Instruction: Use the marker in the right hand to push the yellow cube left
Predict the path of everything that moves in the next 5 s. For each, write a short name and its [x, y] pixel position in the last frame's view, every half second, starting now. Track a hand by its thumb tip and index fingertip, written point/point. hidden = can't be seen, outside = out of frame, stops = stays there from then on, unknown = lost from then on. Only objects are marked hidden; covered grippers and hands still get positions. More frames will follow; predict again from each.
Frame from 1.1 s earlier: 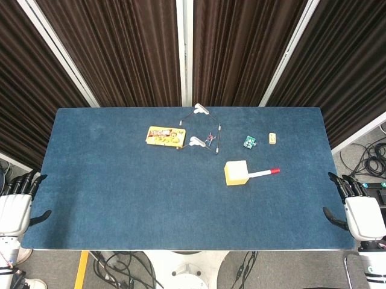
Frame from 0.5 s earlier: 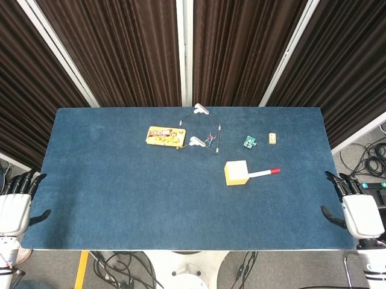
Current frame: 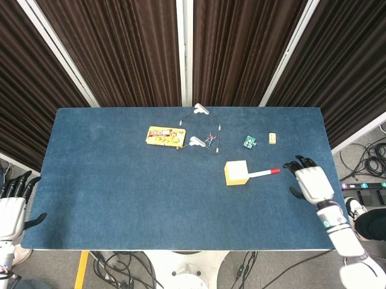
yellow cube: [236, 173] [236, 173] [236, 173] [236, 173] [233, 174] [214, 179] [189, 190] [185, 190] [163, 194] [148, 196] [148, 196]
white marker with red cap: [263, 173] [263, 173] [263, 173] [264, 173] [264, 169] [239, 171] [215, 179] [214, 184] [191, 189] [188, 188] [215, 179]
right robot hand: [290, 188]/[283, 166] [270, 177]/[263, 160] [265, 177]/[259, 163] [266, 175]/[261, 162] [267, 172]/[263, 159] [243, 174]/[237, 161] [219, 180]/[212, 168] [218, 184]/[211, 173] [194, 190]/[186, 178] [191, 189]/[183, 176] [219, 181]/[211, 167]

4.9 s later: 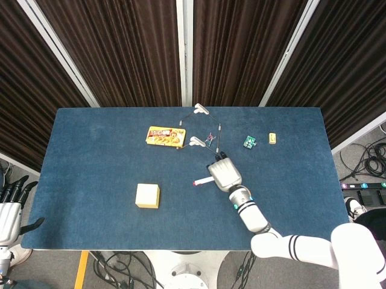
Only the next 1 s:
white marker with red cap: [210, 179] [232, 180] [232, 180]
right robot hand: [215, 181]/[207, 167] [236, 182]/[228, 167] [277, 178]/[268, 152]

